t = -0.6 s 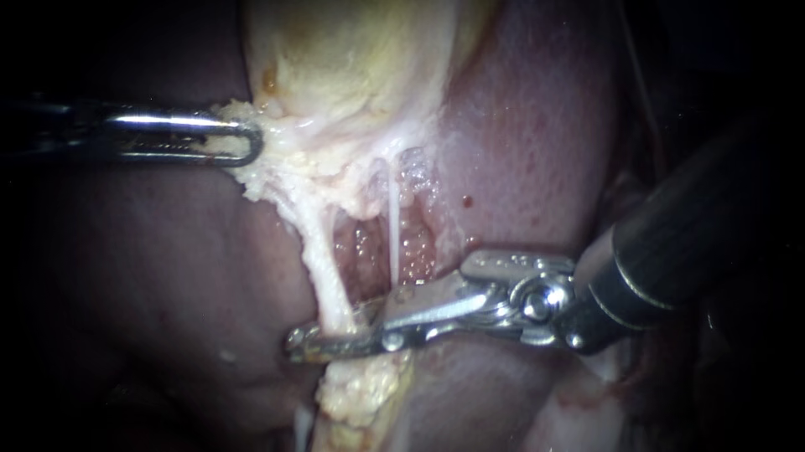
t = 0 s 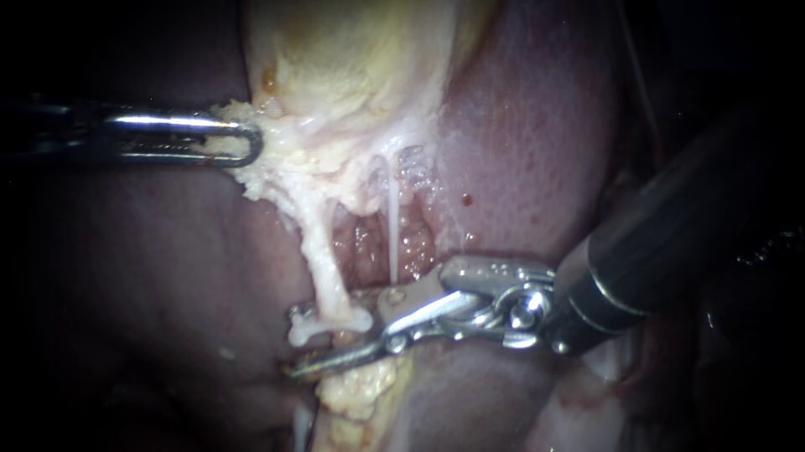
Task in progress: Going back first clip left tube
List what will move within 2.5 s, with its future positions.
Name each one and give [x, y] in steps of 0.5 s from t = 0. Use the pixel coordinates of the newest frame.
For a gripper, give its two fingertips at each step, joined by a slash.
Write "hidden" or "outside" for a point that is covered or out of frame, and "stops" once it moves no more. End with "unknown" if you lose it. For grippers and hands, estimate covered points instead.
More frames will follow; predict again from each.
white surgical clip: [330, 325] [329, 308] [331, 310] [334, 311] [347, 316] [353, 318]
yellowish gallbladder with white duct: [346, 102] [346, 102] [346, 102] [350, 103] [369, 108] [380, 109]
left gripper: [260, 147]/[254, 138] [260, 147]/[254, 138] [259, 148]/[253, 140] [267, 153]/[261, 144] [305, 165]/[298, 157] [326, 171]/[318, 162]
right gripper: [292, 313]/[286, 373] [316, 262]/[309, 327] [402, 244]/[397, 320] [474, 214]/[475, 294] [479, 219]/[481, 297] [479, 221]/[481, 299]

